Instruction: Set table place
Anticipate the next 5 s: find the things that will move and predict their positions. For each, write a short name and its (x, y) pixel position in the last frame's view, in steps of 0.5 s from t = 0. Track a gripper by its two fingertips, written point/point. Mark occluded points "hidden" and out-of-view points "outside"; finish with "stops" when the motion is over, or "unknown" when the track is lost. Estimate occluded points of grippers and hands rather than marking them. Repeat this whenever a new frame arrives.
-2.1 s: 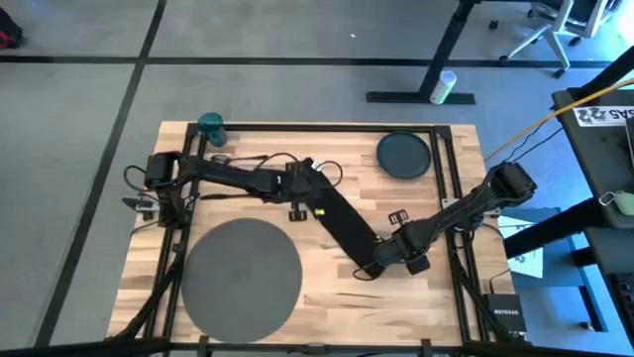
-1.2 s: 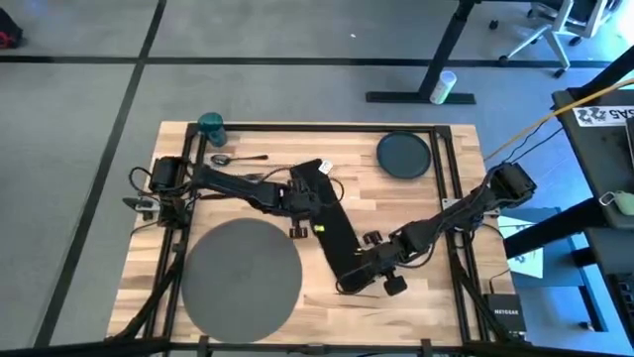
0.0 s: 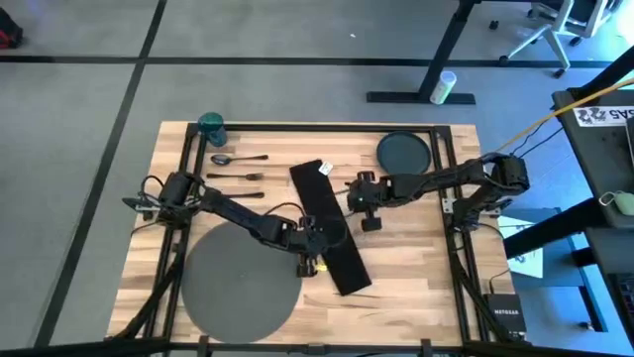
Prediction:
black cloth napkin: (330, 226) (323, 230) (319, 231) stops
left gripper: (322, 243)/(324, 238) (316, 249)/(318, 244) (310, 246)/(312, 241) stops
right gripper: (344, 185)/(346, 198) (338, 168)/(339, 181) (325, 167)/(326, 180) (322, 167)/(324, 179) (320, 168)/(322, 178) (319, 170)/(321, 178) (320, 171)/(322, 178) (321, 173)/(323, 179) (321, 174)/(323, 179) (320, 169)/(322, 178) (320, 167)/(322, 178)

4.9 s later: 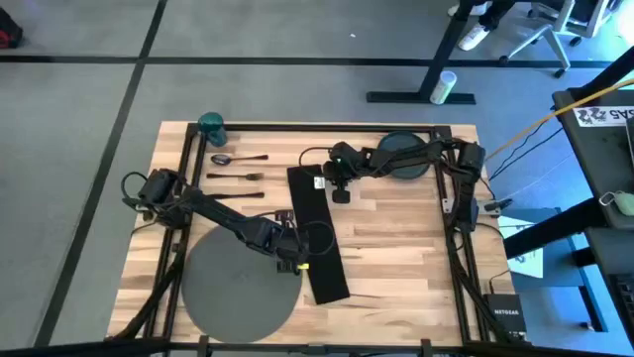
left gripper: (309, 244)/(311, 239) (309, 244)/(311, 239) (309, 244)/(311, 239) (309, 244)/(311, 239) (309, 244)/(311, 239) (309, 244)/(311, 239) (309, 244)/(311, 239) (309, 244)/(311, 239) (308, 244)/(310, 239) (296, 268)/(299, 262) (280, 314)/(290, 301)
right gripper: (320, 167)/(322, 178) (320, 167)/(322, 178) (319, 167)/(321, 178) (317, 167)/(320, 177) (315, 168)/(318, 177) (313, 168)/(315, 173) (313, 165)/(315, 169) (320, 162)/(322, 167) (328, 159)/(330, 166) (350, 175)/(351, 185) (354, 208)/(355, 216)

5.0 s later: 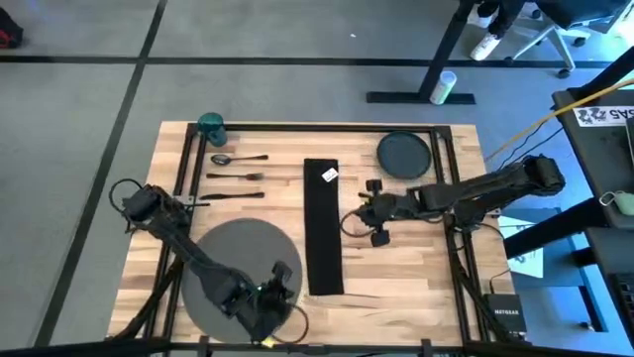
black cloth napkin: (323, 226) (323, 226) (323, 226) (323, 226) (323, 226) (323, 226) (323, 221) (321, 218) (318, 216) (319, 208) (319, 203)
left gripper: (280, 314)/(290, 301) (288, 313)/(298, 298) (297, 311)/(306, 295) (300, 308)/(309, 292) (303, 304)/(311, 289) (310, 297)/(316, 285) (319, 283)/(321, 279) (320, 259)/(321, 255) (320, 245)/(320, 241) (323, 209)/(322, 205) (323, 187)/(321, 183)
right gripper: (354, 208)/(355, 216) (354, 212)/(355, 218) (354, 215)/(355, 221) (354, 216)/(355, 221) (355, 216)/(356, 221) (355, 216)/(356, 221) (357, 213)/(358, 218) (361, 211)/(362, 215) (367, 226)/(368, 229) stops

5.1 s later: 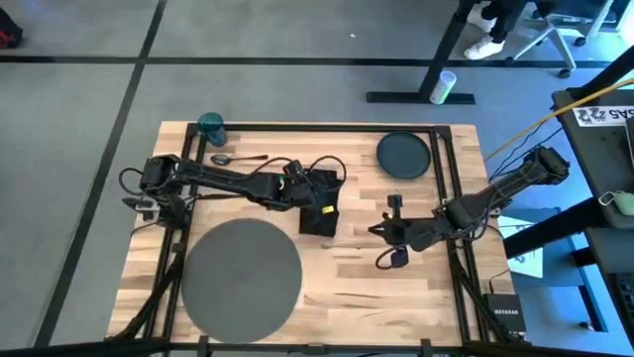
left gripper: (323, 183)/(321, 179) (324, 178)/(322, 174) (324, 176)/(322, 172) (324, 176)/(322, 172) (325, 177)/(321, 172) (323, 179)/(319, 172) (319, 186)/(314, 176) (316, 183)/(311, 175) (299, 184)/(297, 179) (281, 180)/(280, 178) (276, 173)/(275, 170)
right gripper: (368, 228)/(369, 231) (368, 228)/(369, 231) (368, 228)/(369, 231) (368, 228)/(369, 231) (368, 228)/(369, 231) (363, 230)/(364, 233) (354, 220)/(355, 225) (348, 210)/(350, 218) (344, 211)/(345, 220) (325, 202)/(327, 213) (311, 198)/(313, 209)

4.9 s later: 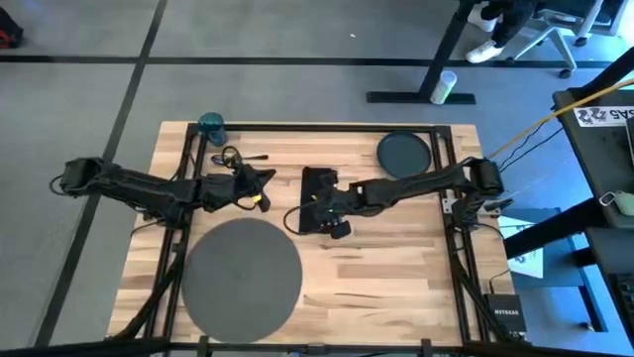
right gripper: (311, 199)/(313, 210) (311, 195)/(312, 206) (310, 190)/(311, 202) (310, 189)/(311, 200) (310, 189)/(311, 199) (311, 188)/(312, 197) (311, 186)/(312, 195) (310, 183)/(310, 191) (311, 180)/(311, 188) (312, 179)/(311, 186) (314, 177)/(313, 183)

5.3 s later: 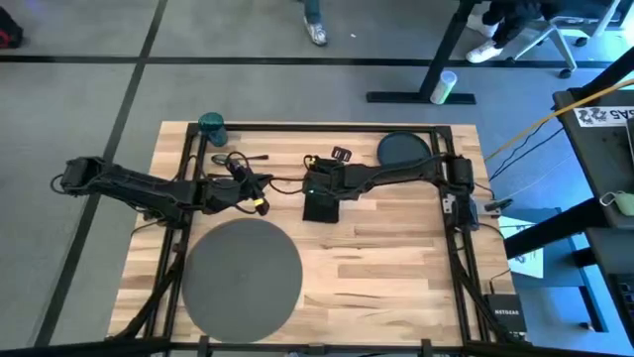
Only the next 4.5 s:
left gripper: (273, 178)/(272, 175) (273, 178)/(272, 175) (273, 178)/(272, 175) (273, 178)/(272, 175) (273, 178)/(272, 175) (273, 178)/(272, 175) (274, 180)/(273, 177) (274, 182)/(273, 179) (275, 178)/(274, 175) (286, 164)/(284, 161)
right gripper: (315, 176)/(314, 181) (315, 173)/(314, 179) (316, 168)/(315, 174) (317, 163)/(316, 169) (312, 163)/(311, 169) (309, 164)/(309, 170) (310, 164)/(310, 172) (310, 169)/(311, 179) (310, 196)/(313, 206) (319, 199)/(322, 208)

